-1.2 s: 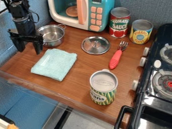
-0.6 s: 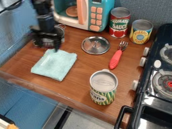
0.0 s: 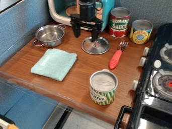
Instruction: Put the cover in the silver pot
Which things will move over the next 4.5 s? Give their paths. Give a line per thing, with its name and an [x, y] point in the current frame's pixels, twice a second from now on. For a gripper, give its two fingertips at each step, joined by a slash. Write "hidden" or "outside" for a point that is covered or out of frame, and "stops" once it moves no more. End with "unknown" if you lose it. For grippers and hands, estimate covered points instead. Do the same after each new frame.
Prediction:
round silver pot lid: [96, 45] [96, 45] [95, 44] [94, 43] [94, 43] [75, 39] [57, 35] [50, 33] stops
black robot gripper: [77, 37]/[93, 42] [88, 43]/[103, 46] [89, 42]/[100, 45] [90, 41]/[98, 44] [92, 41]/[96, 42] [73, 37]/[77, 38] [54, 33]/[58, 34] [47, 28]/[54, 29] [47, 23]/[58, 24] [48, 18]/[62, 20]

